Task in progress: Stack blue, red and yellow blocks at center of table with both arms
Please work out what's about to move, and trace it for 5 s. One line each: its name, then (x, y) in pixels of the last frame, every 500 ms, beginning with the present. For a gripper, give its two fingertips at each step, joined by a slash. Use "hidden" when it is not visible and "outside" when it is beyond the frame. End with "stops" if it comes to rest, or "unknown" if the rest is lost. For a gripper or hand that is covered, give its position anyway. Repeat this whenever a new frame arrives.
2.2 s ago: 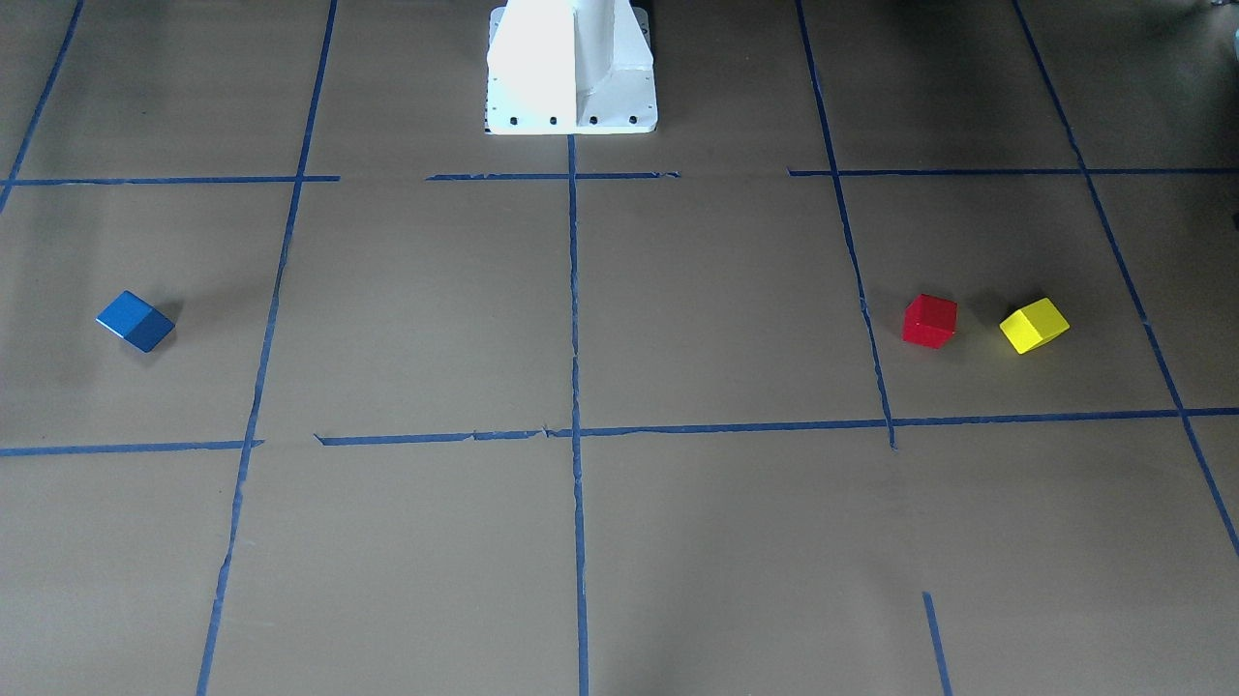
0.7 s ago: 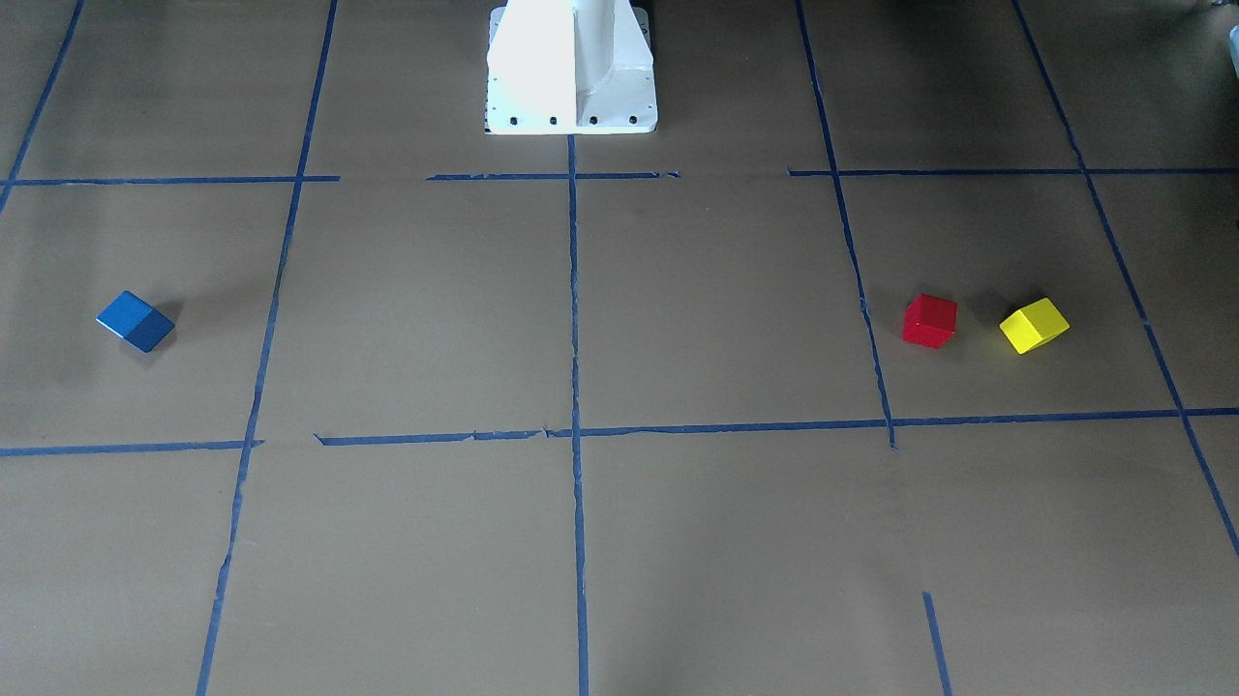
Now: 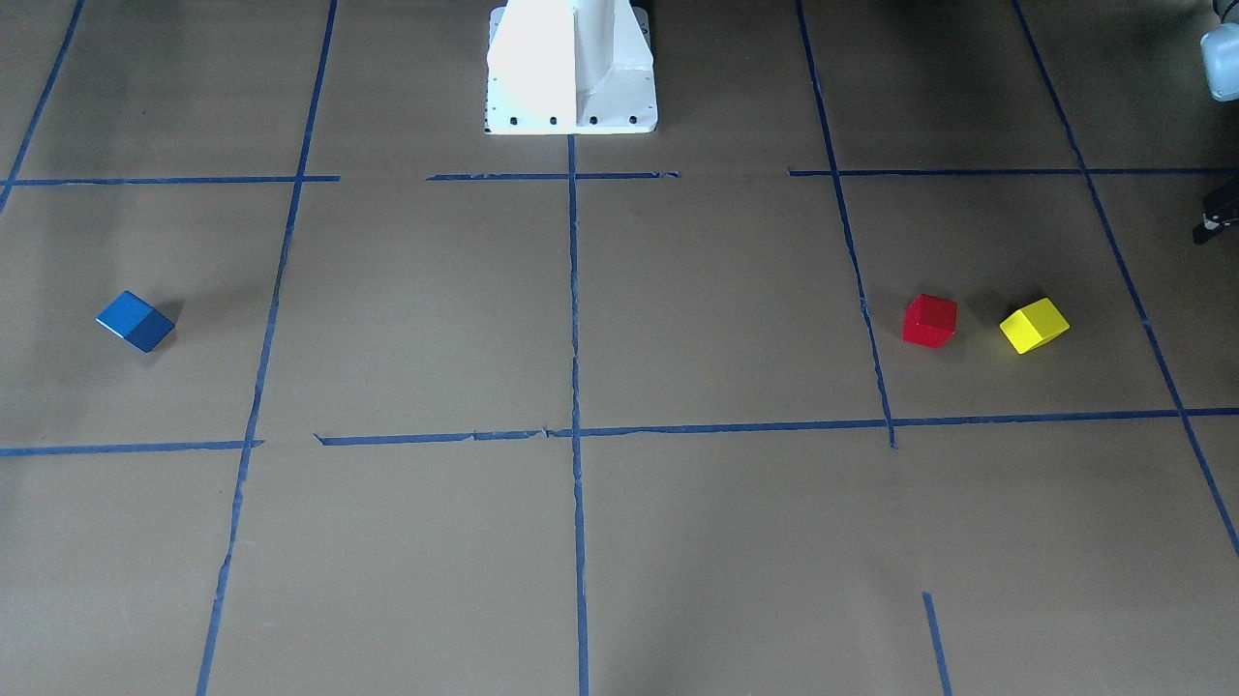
blue block: (136, 321) (136, 321) (136, 321) (136, 321) (136, 321) (136, 321) (195, 316) (349, 290) (467, 275) (513, 280) (560, 286)
robot's left gripper: outside/(1197, 238) outside/(1176, 233) outside/(1174, 231) outside/(1174, 232) outside/(1174, 231) outside/(1175, 228) outside/(1175, 225) (1236, 239)/(1172, 221) stops
robot's right gripper: outside (60, 277)/outside (113, 306)/(44, 296) (142, 314)/(78, 298) (169, 316)/(106, 299) (158, 323)/(109, 309) (185, 325)/(148, 316) (353, 293)/(314, 294) (527, 261)/(489, 264) (583, 278)/(546, 278) (587, 282)/(550, 283)

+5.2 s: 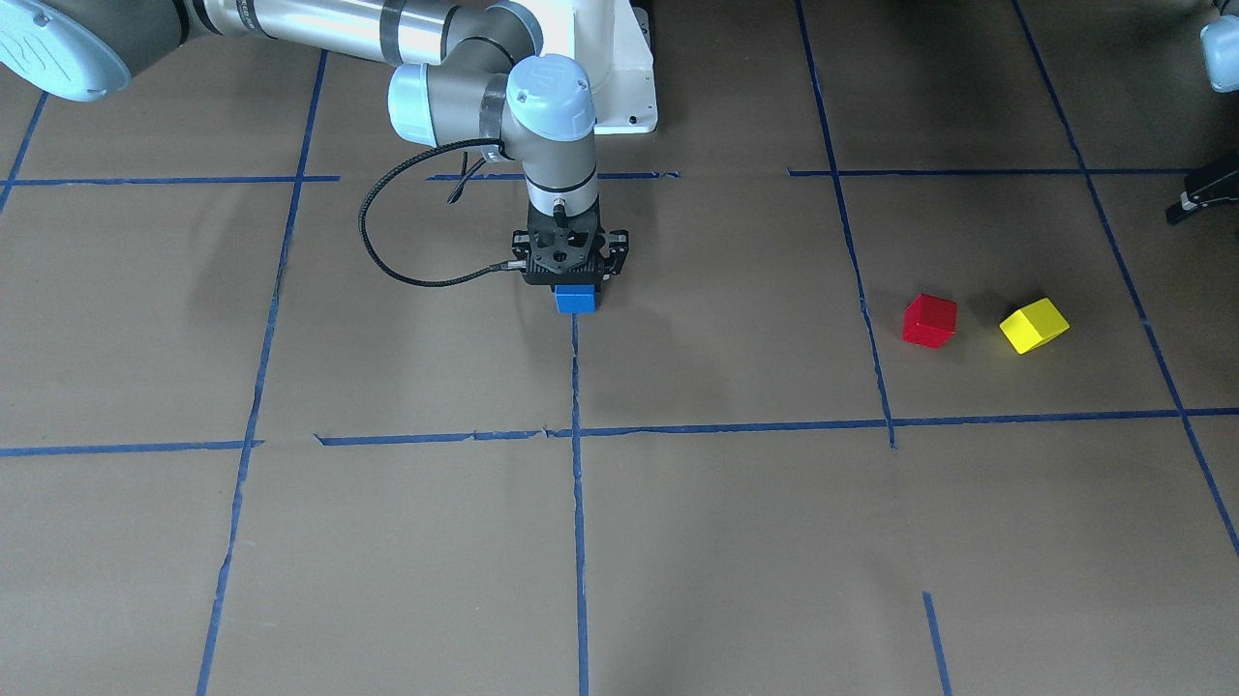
red block: (929, 321) (929, 321) (929, 321) (929, 321) (929, 321) (929, 321) (923, 319) (856, 310) (757, 296) (671, 281) (585, 267)
robot's left gripper: (1232, 237)/(1169, 219) (1225, 237)/(1162, 221) (1127, 255)/(1066, 242) (998, 295)/(935, 274) (973, 309)/(911, 288) (961, 325)/(899, 304) (948, 331)/(898, 314) (877, 327)/(837, 317) (720, 287)/(678, 280) (624, 270)/(582, 264) (605, 273)/(564, 269)
robot's right gripper: (592, 281)/(552, 282) (590, 262)/(523, 266) (459, 252)/(387, 255) (385, 262)/(312, 264) (350, 268)/(277, 270) (330, 268)/(256, 271) (328, 269)/(254, 271) (316, 266)/(242, 268) (255, 269)/(178, 270) (231, 270)/(152, 271) (228, 270)/(150, 271)

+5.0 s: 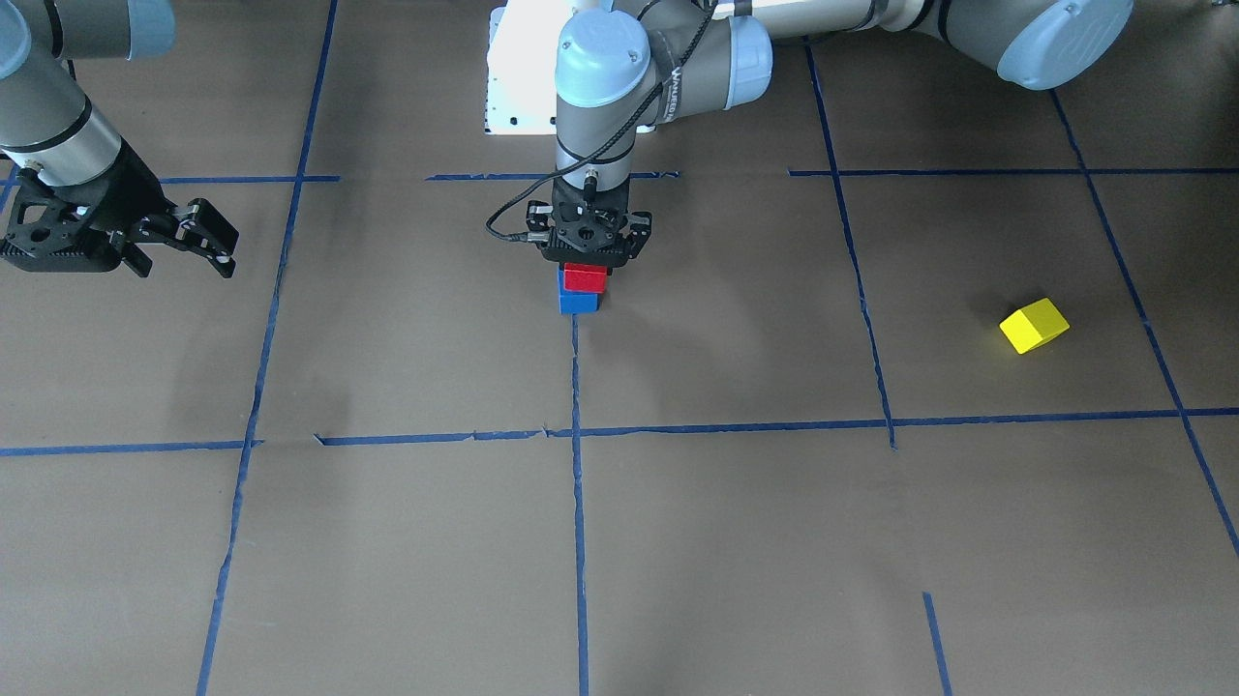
robot's left gripper: (605, 273)/(564, 269) (592, 269)/(552, 269) (593, 271)/(553, 272) (592, 272)/(553, 274) (599, 270)/(543, 271) (603, 257)/(533, 257) (695, 242)/(618, 237) (878, 277)/(803, 268) (1047, 273)/(977, 269) (1105, 281)/(1042, 289) (1099, 308)/(1040, 321)
robot's right gripper: (228, 270)/(150, 271) (227, 270)/(149, 270) (228, 269)/(150, 269) (229, 269)/(151, 269) (230, 269)/(152, 269) (232, 269)/(154, 269) (199, 273)/(120, 272) (105, 274)/(25, 277) (77, 284)/outside (82, 285)/(1, 288) (91, 282)/(10, 287)

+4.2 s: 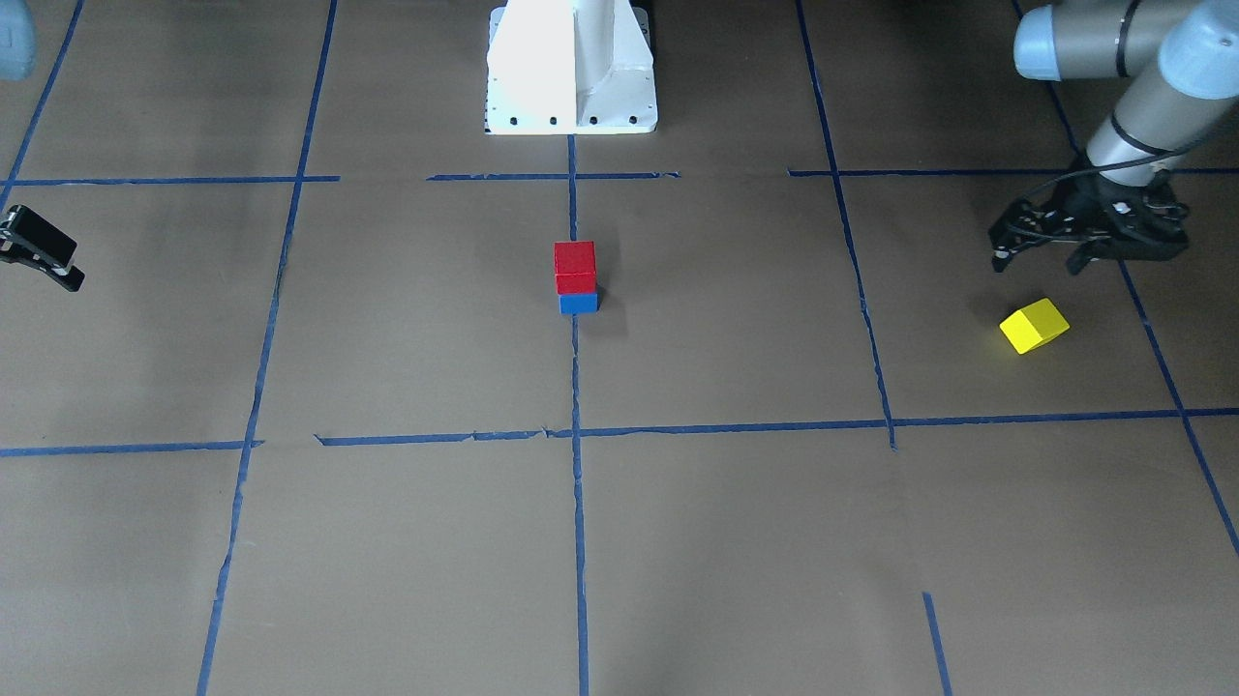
yellow block: (1034, 325) (1034, 325) (1034, 325) (1034, 325) (1034, 325) (1034, 325) (1016, 320) (909, 305) (756, 283) (643, 265) (609, 254)
robot's left gripper: (1078, 270)/(1011, 270) (1104, 293)/(1043, 304) (1097, 312)/(1040, 325) (1089, 322)/(1034, 336) (1075, 323)/(1021, 338) (1056, 320)/(1005, 334) (1035, 322)/(1003, 330) (935, 325)/(898, 327) (728, 295)/(687, 291) (638, 258)/(594, 254) (603, 259)/(560, 256)
robot's right gripper: (78, 285)/outside (85, 284)/(4, 288) (93, 280)/(13, 286) (96, 277)/(16, 285) (97, 276)/(17, 283) (102, 271)/(24, 279) (103, 268)/(26, 277) (107, 262)/(31, 271) (108, 256)/(34, 266) stops

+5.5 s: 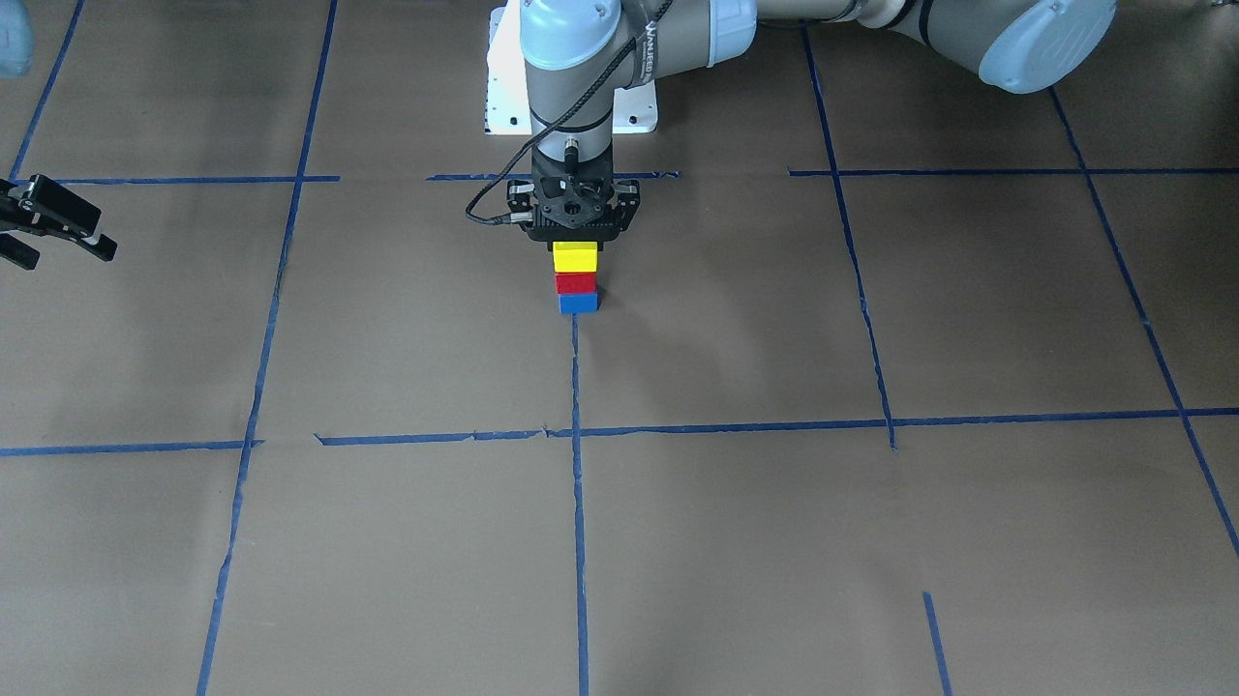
robot's left gripper: (594, 249)/(552, 249) (590, 246)/(547, 247) (593, 251)/(550, 252) (594, 251)/(548, 253) (603, 241)/(530, 243) (677, 217)/(599, 212) (868, 256)/(790, 240) (1123, 257)/(1043, 233) outside/(1206, 229) outside/(1189, 208) outside/(1208, 216)
robot's right gripper: (110, 254)/(37, 263) (110, 254)/(37, 263) (110, 254)/(37, 262) (110, 254)/(37, 263) (110, 253)/(37, 262) (99, 254)/(26, 262) (23, 259)/outside outside outside outside outside

